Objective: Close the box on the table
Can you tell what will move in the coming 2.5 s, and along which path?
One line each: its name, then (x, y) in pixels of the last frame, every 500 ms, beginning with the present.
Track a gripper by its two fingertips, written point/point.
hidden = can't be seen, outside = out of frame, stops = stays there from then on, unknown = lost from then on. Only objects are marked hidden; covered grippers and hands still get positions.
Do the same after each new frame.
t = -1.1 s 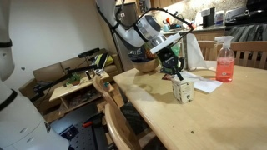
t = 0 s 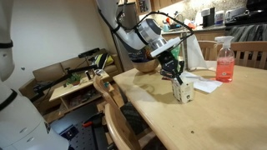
gripper: (182, 83)/(181, 84) (182, 84)/(182, 84) (180, 79)/(180, 79) (176, 74)/(176, 74) (176, 78)/(176, 78) (176, 82)/(176, 82)

